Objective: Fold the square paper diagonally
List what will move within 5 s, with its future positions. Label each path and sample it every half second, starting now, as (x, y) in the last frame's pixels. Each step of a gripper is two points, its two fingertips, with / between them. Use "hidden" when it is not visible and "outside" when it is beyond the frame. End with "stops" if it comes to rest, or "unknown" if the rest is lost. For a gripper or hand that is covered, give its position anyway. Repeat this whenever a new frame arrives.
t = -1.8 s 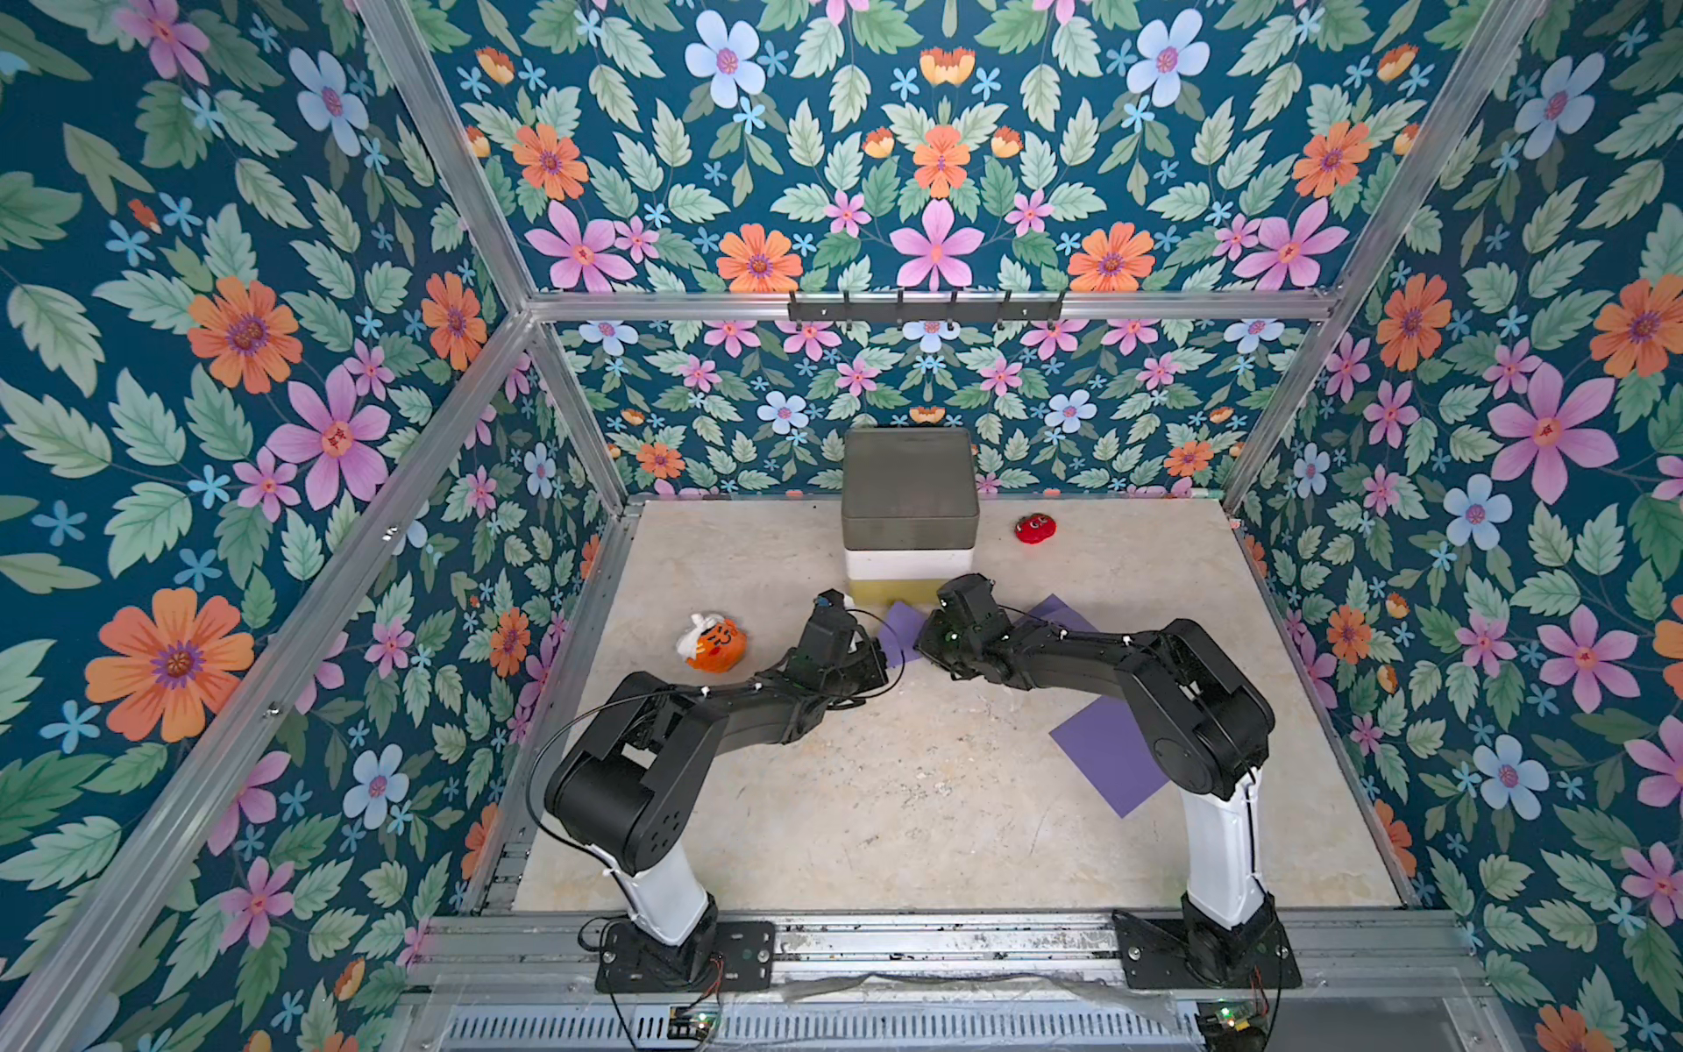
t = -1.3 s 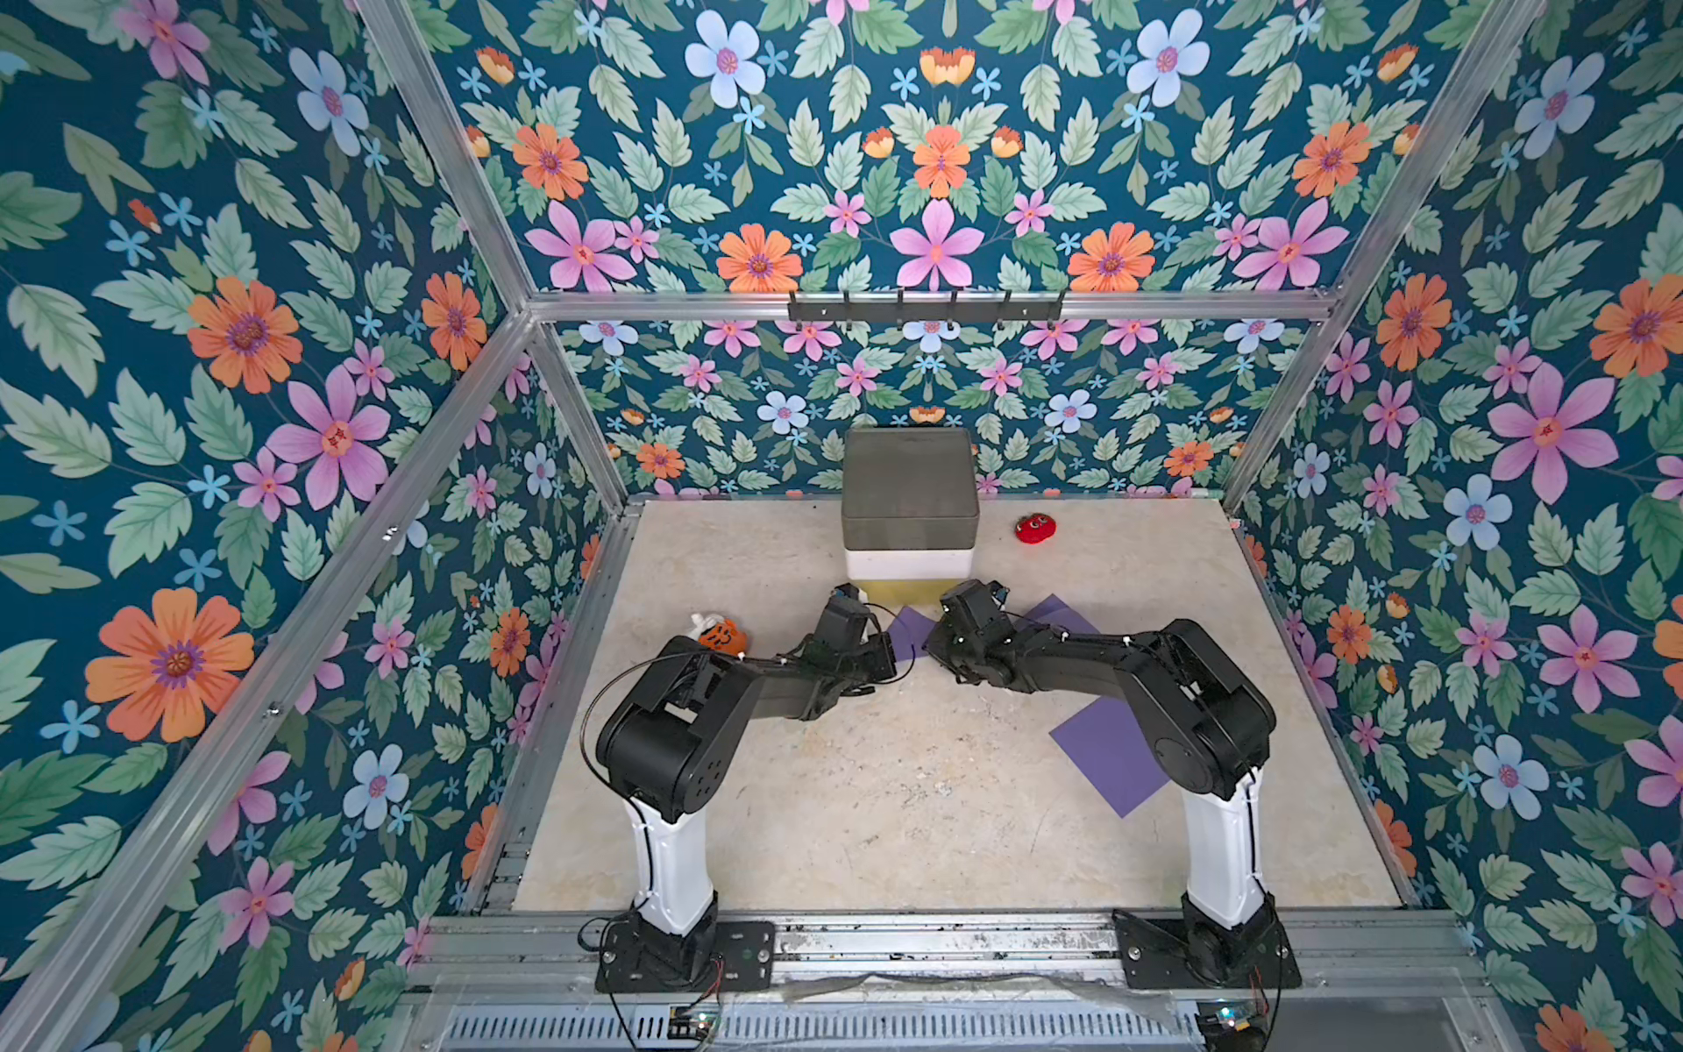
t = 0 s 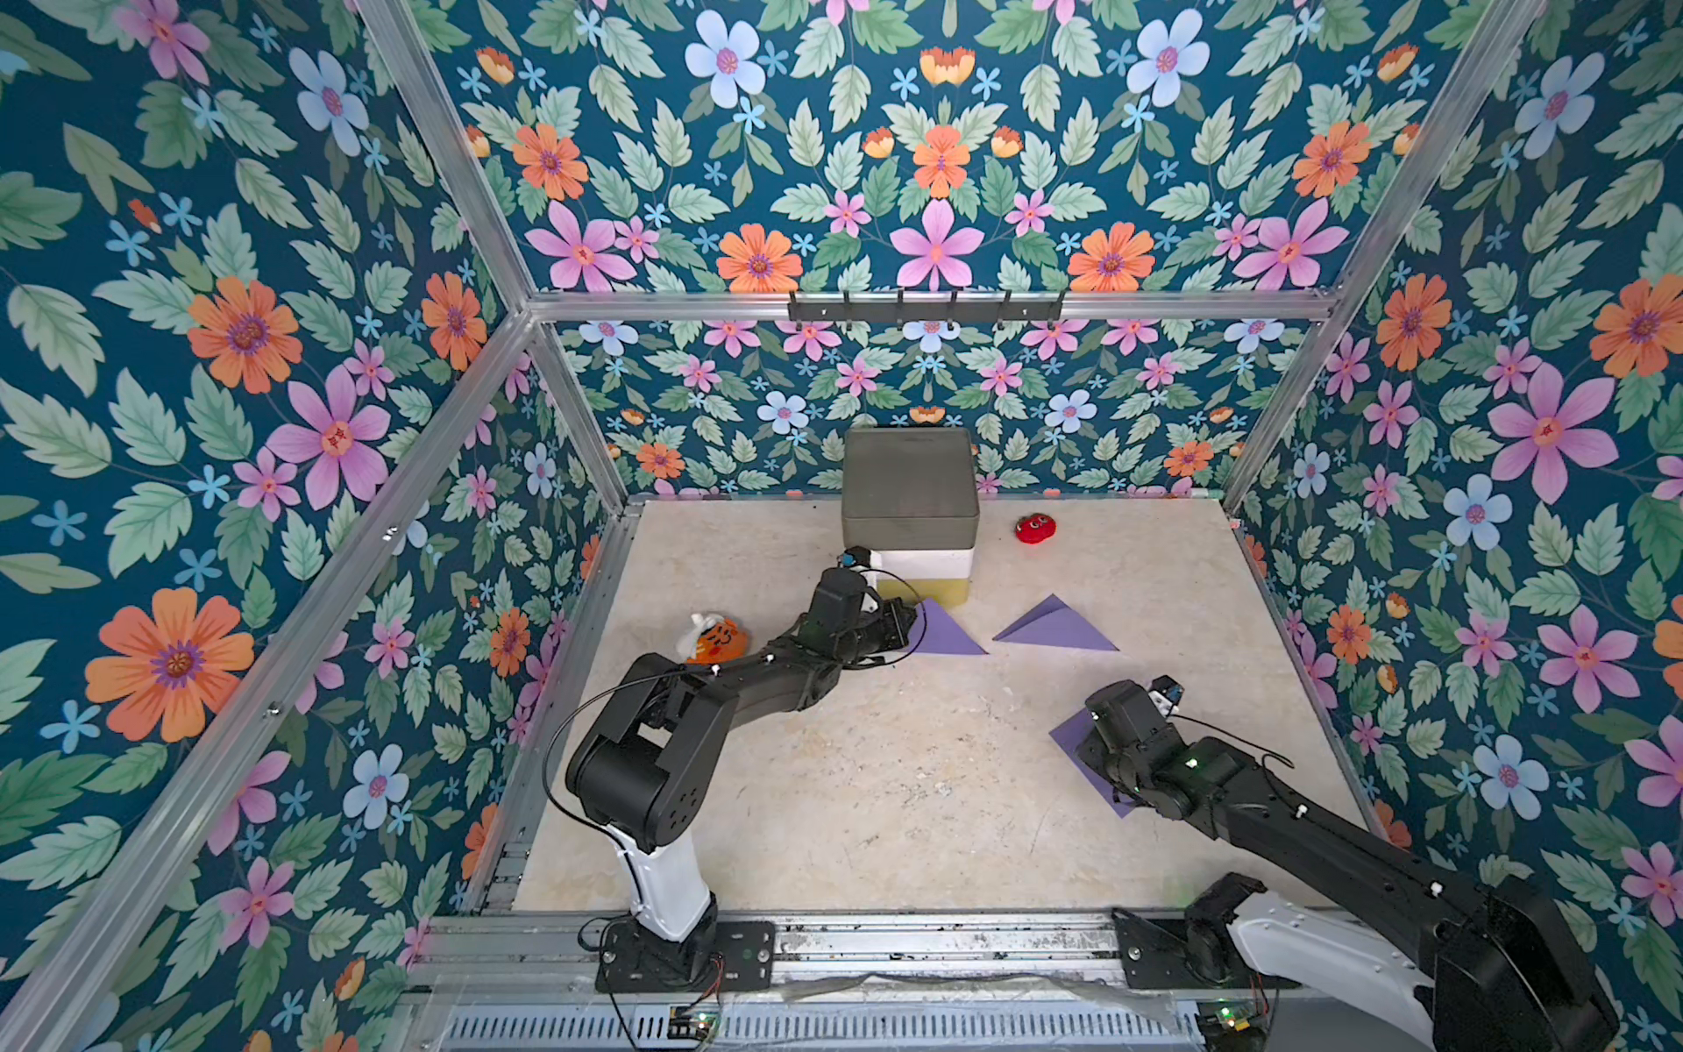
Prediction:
purple square paper: (1118, 747) (1118, 747) (1036, 738) (944, 759) (931, 763) stops
left gripper: (918, 623)/(915, 610) (902, 647)/(899, 634) (863, 689)/(860, 673) (839, 731)/(836, 717) (867, 754)/(864, 737) (884, 763)/(882, 747) (885, 769)/(883, 754) stops
right gripper: (1086, 755)/(1091, 744) (1102, 760)/(1107, 750) (1018, 753)/(1024, 743) (930, 773)/(935, 762) (991, 755)/(993, 736) (1024, 746)/(1024, 722) (1011, 750)/(1012, 729) (992, 756)/(995, 738) (983, 757)/(986, 743) (979, 757)/(982, 744) (962, 744)/(964, 733)

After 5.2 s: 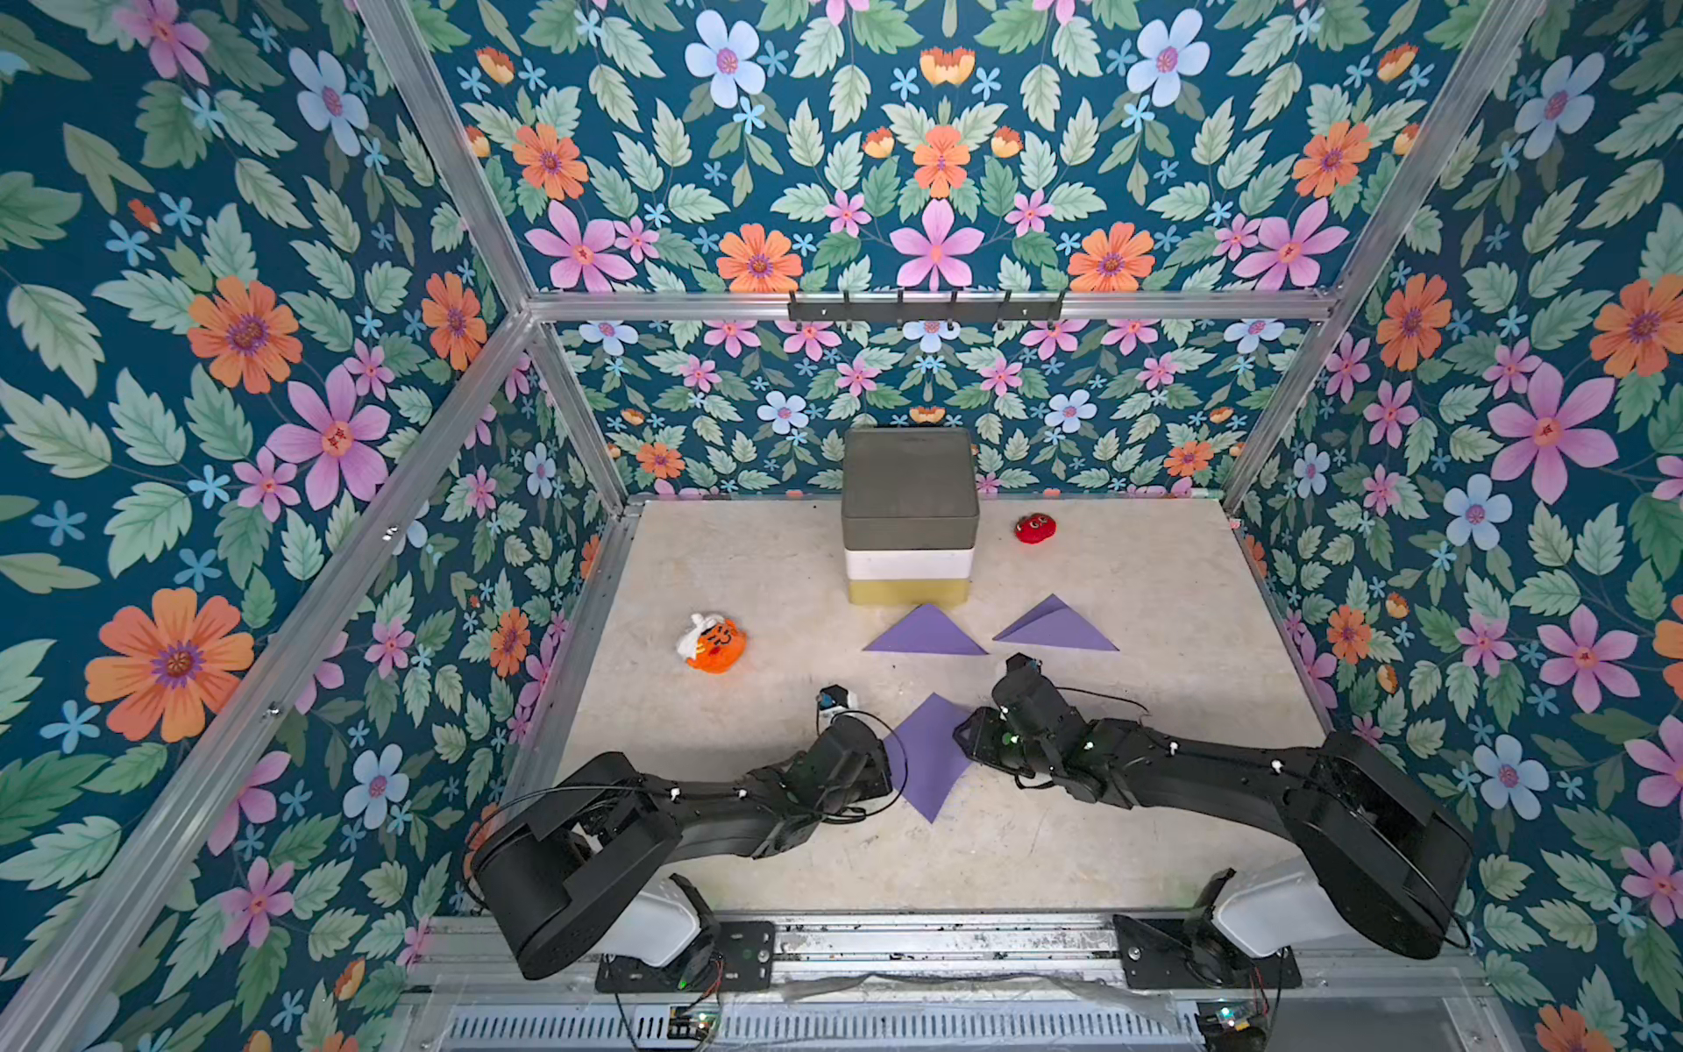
purple square paper: (928, 755) (926, 751) (930, 752) (933, 756) (936, 757) (966, 760) (996, 765) (1007, 768) (1005, 768) (994, 764) (972, 754)
left gripper: (889, 776)/(886, 765) (893, 776)/(890, 765) (892, 776)/(889, 765) (891, 776)/(889, 765) (891, 776)/(889, 765) (913, 768)/(911, 755) (938, 765)/(937, 750) (950, 768)/(947, 755) (947, 766)/(944, 753) (940, 770)/(938, 756) (935, 773)/(932, 760)
right gripper: (955, 739)/(957, 729) (934, 722)/(937, 713) (938, 719)/(940, 709) (961, 730)/(964, 720) (978, 740)/(981, 727) (1006, 749)/(1009, 736) (1030, 758)/(1032, 745) (1035, 763)/(1038, 750) (1034, 763)/(1036, 750) (1017, 744)/(1019, 731) (968, 729)/(971, 720)

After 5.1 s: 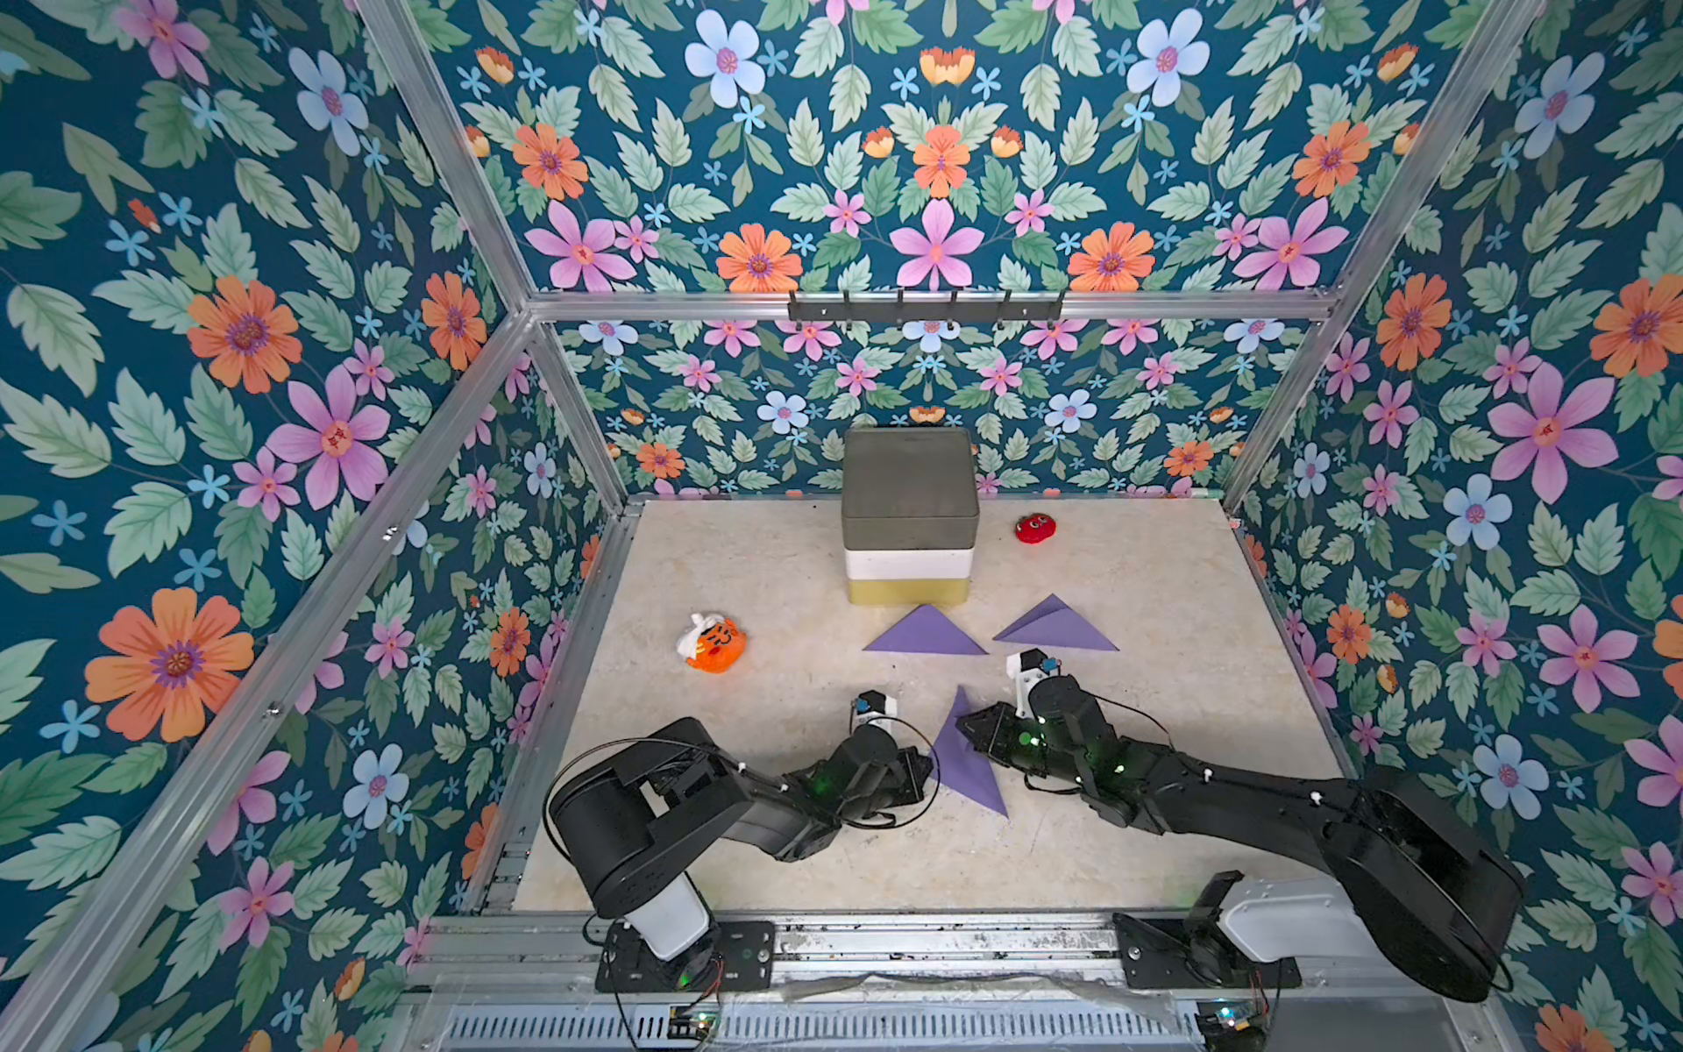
right gripper: (957, 726)/(960, 718) (937, 732)/(940, 725) (923, 739)/(926, 731) stops

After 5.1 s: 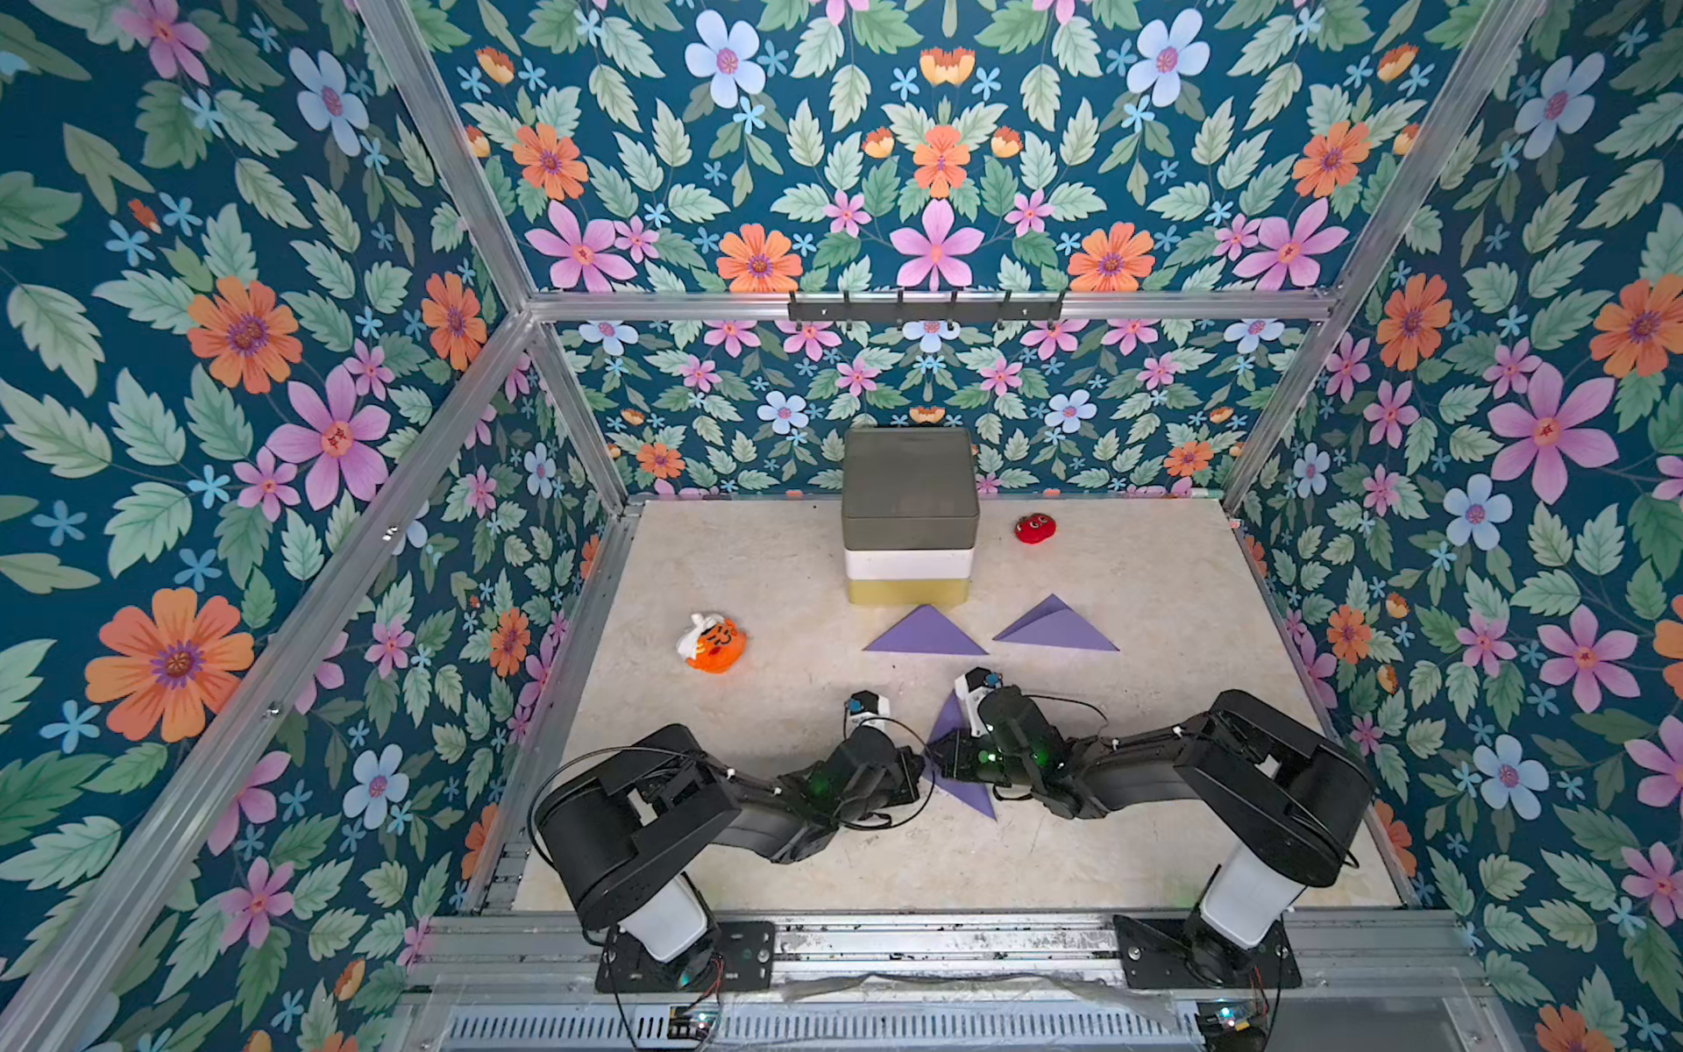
right gripper: (923, 752)/(926, 744) (920, 752)/(923, 744) (915, 750)/(918, 742) (913, 750)/(915, 742) (923, 752)/(926, 744) (923, 752)/(926, 744) (924, 751)/(926, 743) (929, 750)/(932, 738) (941, 750)/(944, 734) (952, 750)/(955, 736) (959, 744)/(962, 731)

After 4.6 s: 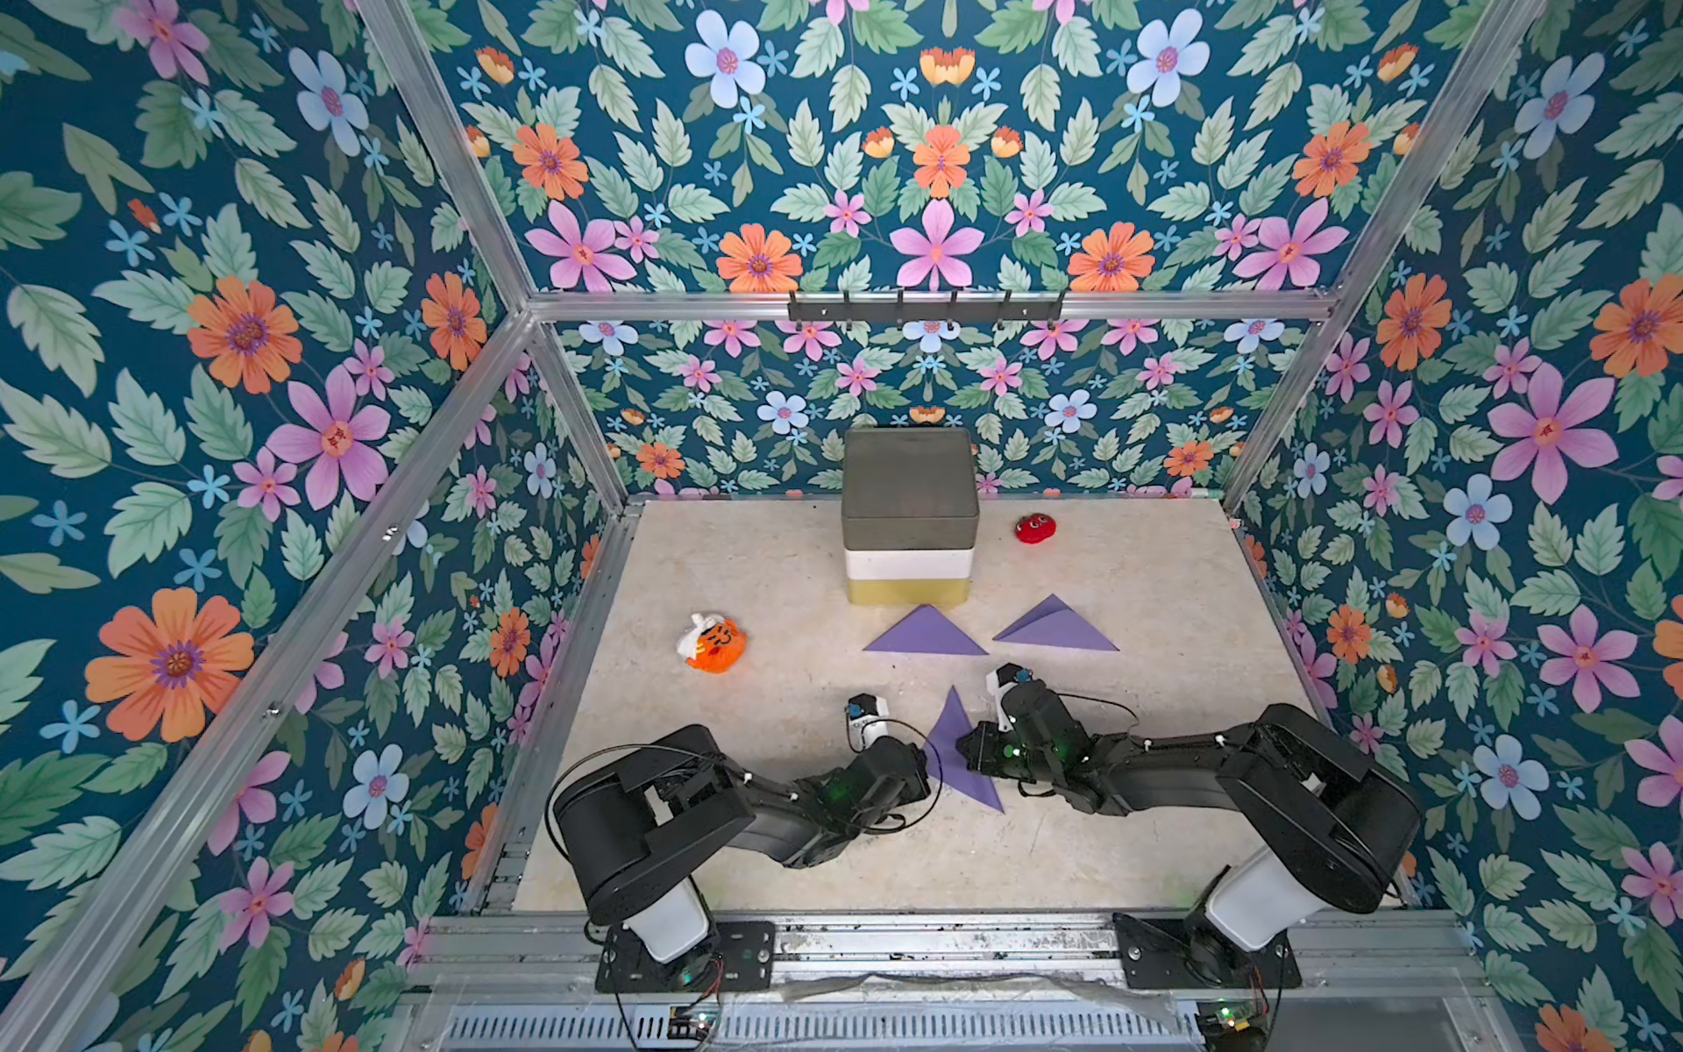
right gripper: (955, 750)/(957, 736) (961, 742)/(963, 729) (967, 735)/(969, 722) (978, 751)/(981, 738) (991, 773)/(994, 760) (991, 780)/(994, 767) (991, 787)/(994, 774) (991, 794)/(994, 781) (991, 776)/(994, 763) (986, 802)/(989, 789) (991, 796)/(994, 782)

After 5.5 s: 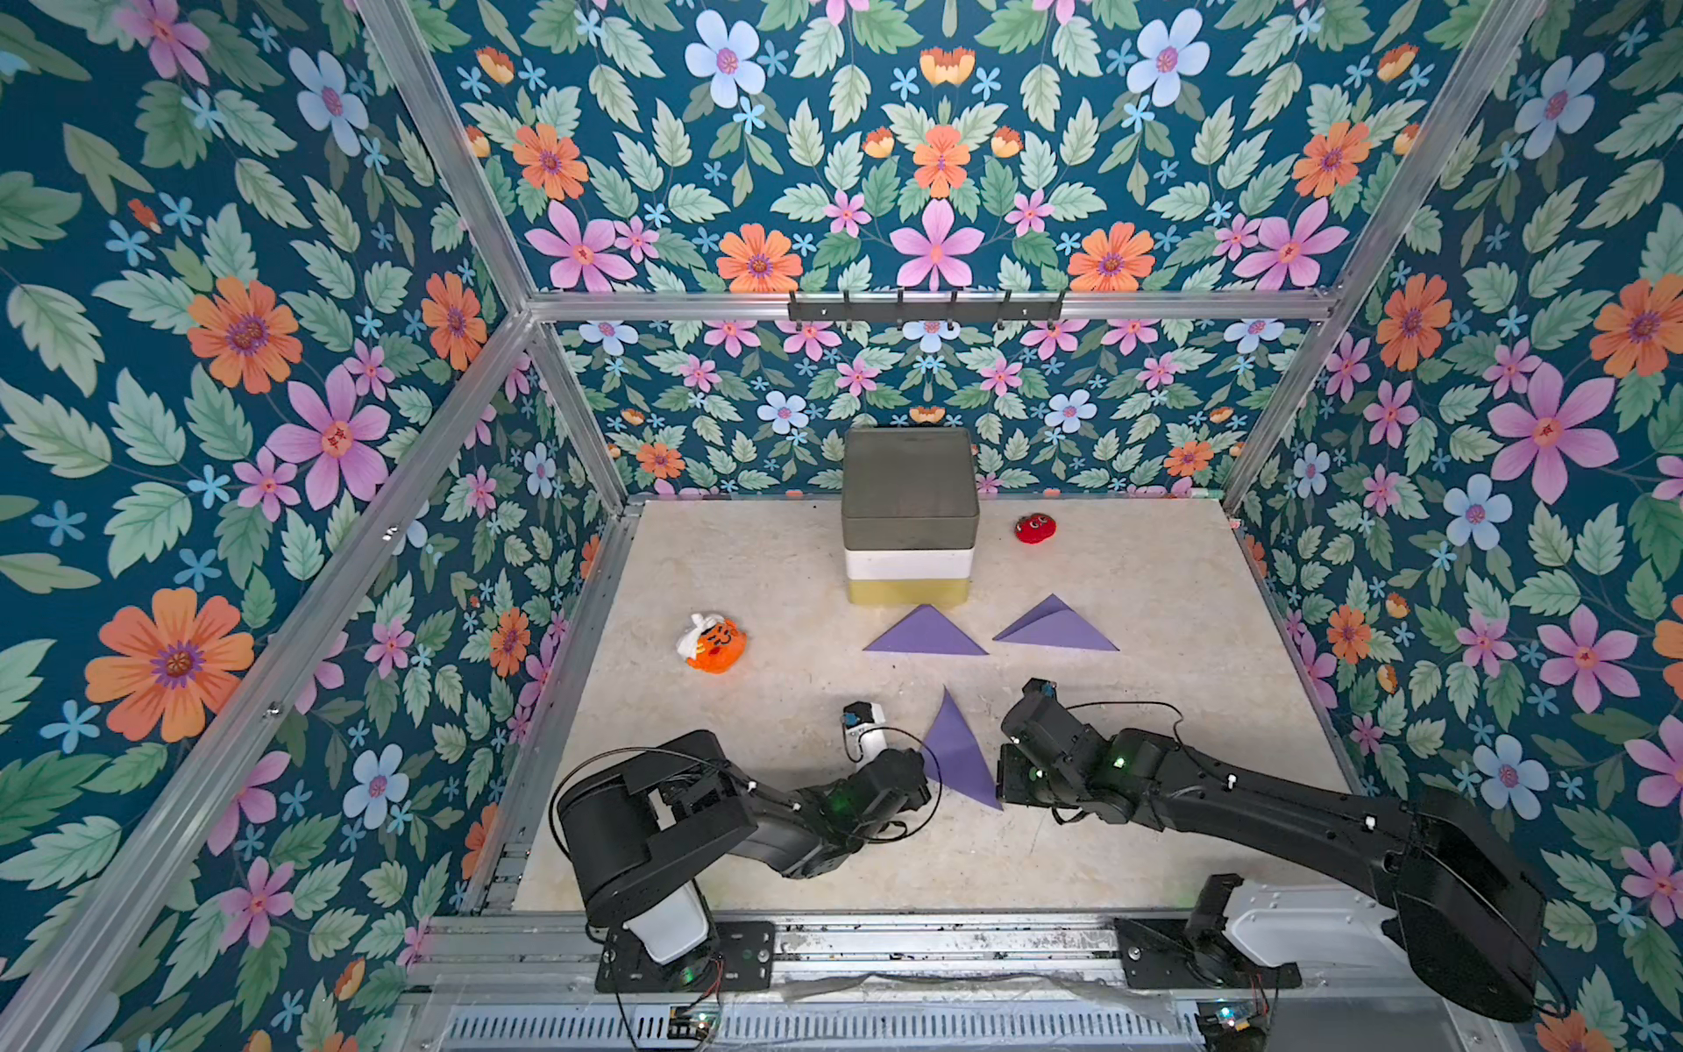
purple square paper: (957, 752) (955, 752) (955, 752) (947, 752) (947, 752) (947, 752) (947, 752) (943, 752) (943, 754) (951, 765) (970, 786)
left gripper: (928, 784)/(926, 773) (928, 784)/(926, 773) (928, 784)/(926, 773) (931, 781)/(928, 771) (936, 747)/(934, 734) (965, 760)/(963, 747) (965, 757)/(963, 744) (954, 752)/(952, 739) (945, 744)/(943, 731) (956, 757)/(953, 744) (981, 776)/(978, 763)

